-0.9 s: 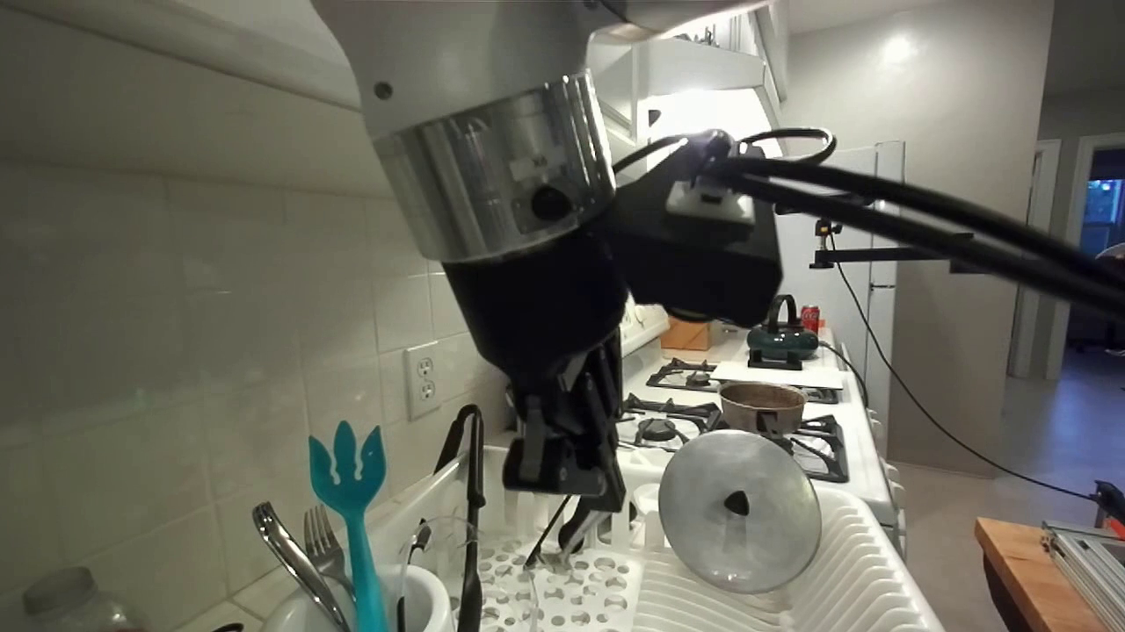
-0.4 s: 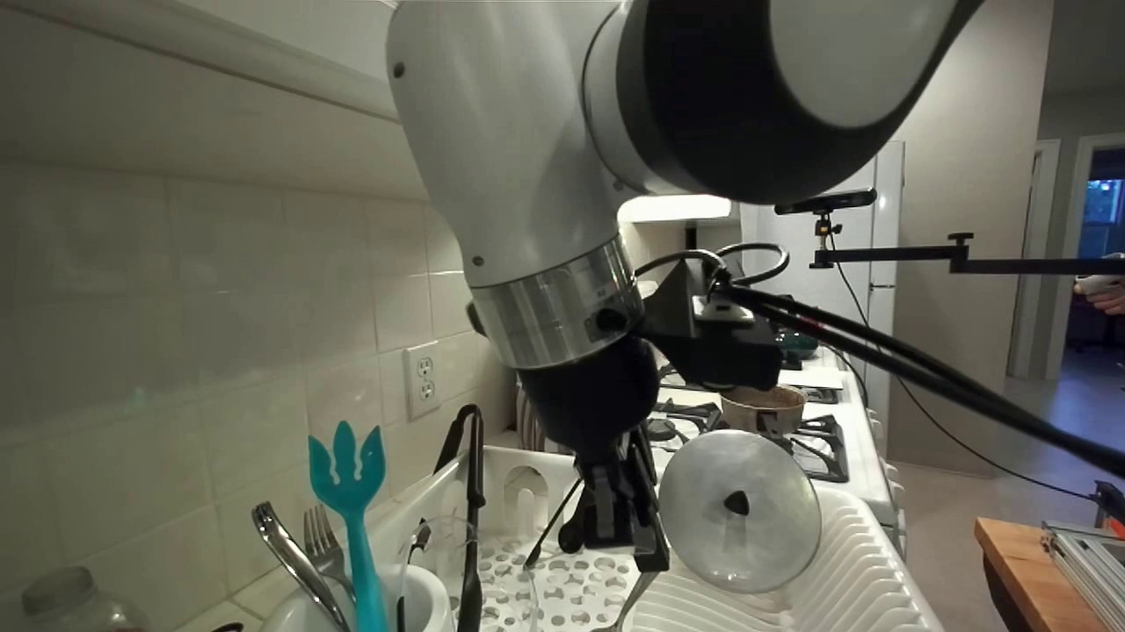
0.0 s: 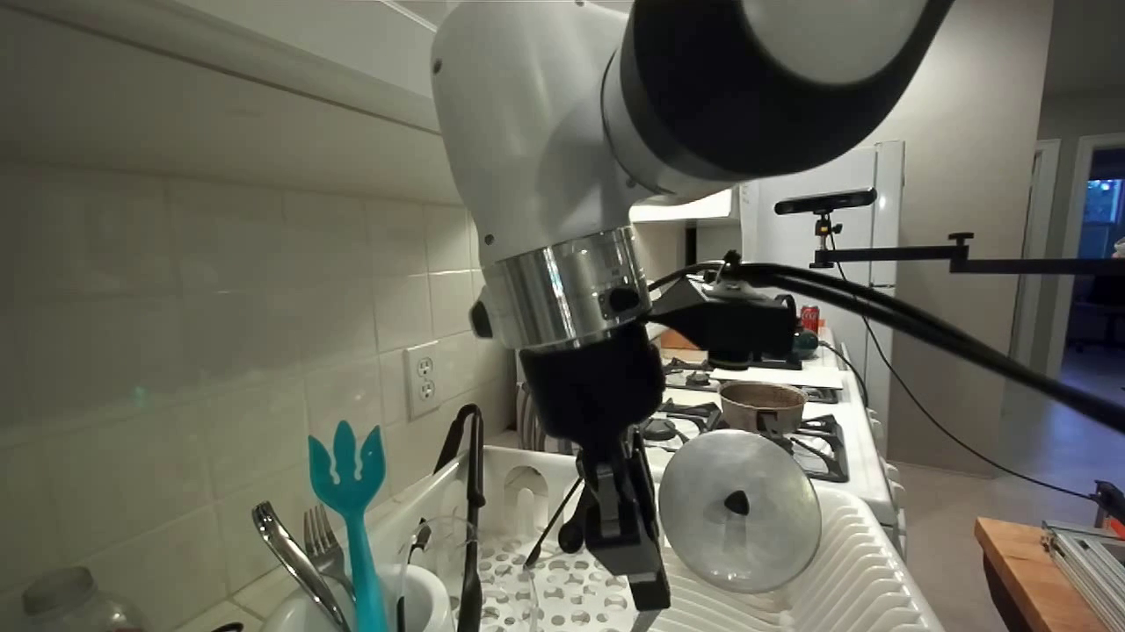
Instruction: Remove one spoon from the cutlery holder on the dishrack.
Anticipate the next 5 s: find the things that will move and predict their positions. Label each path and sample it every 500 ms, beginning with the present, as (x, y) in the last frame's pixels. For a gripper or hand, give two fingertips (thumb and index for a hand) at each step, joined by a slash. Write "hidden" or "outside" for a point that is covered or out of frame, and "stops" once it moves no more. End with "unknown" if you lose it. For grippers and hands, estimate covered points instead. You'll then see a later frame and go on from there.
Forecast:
metal spoon: (638, 625) (707, 626) (773, 621) (762, 620) hidden hidden hidden hidden hidden hidden hidden
human hand: outside outside outside (1109, 279)/(1107, 288) (1110, 279)/(1109, 288) (1111, 279)/(1109, 288) outside (1103, 279)/(1110, 291) (1098, 285)/(1109, 299) (1103, 305)/(1107, 321) outside
gripper: (649, 601)/(649, 605) (713, 607)/(714, 611) (779, 594)/(781, 598) (774, 588)/(775, 592) outside outside (702, 568)/outside (728, 481)/(726, 592) (702, 504)/(715, 617) (695, 529)/outside (746, 613)/outside

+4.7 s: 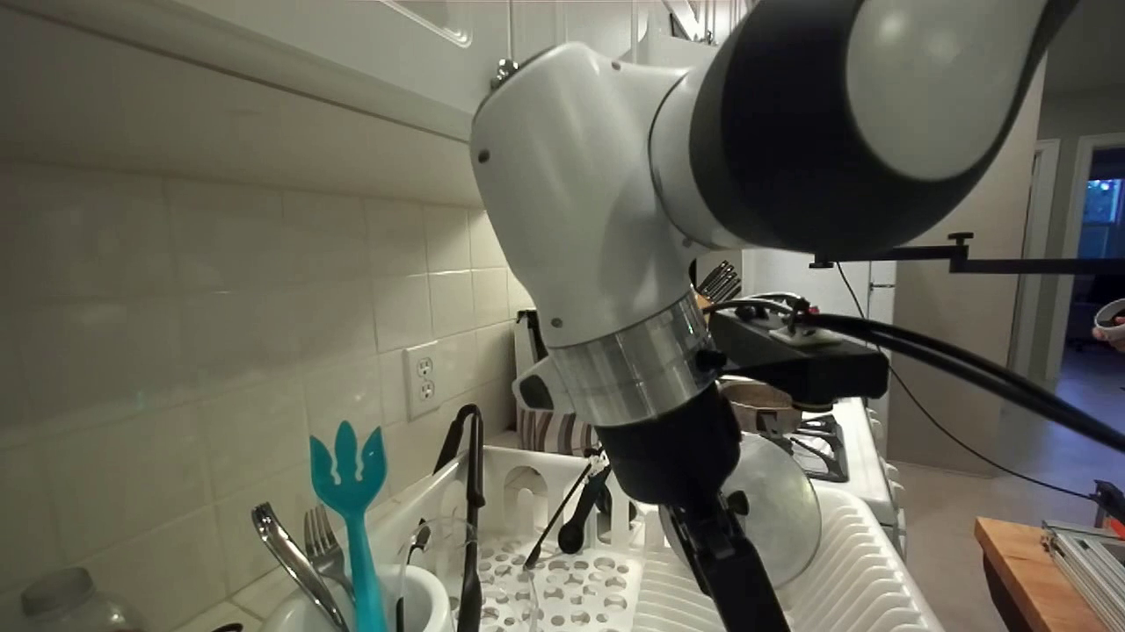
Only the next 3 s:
gripper: (713, 567)/outside outside outside outside outside outside outside

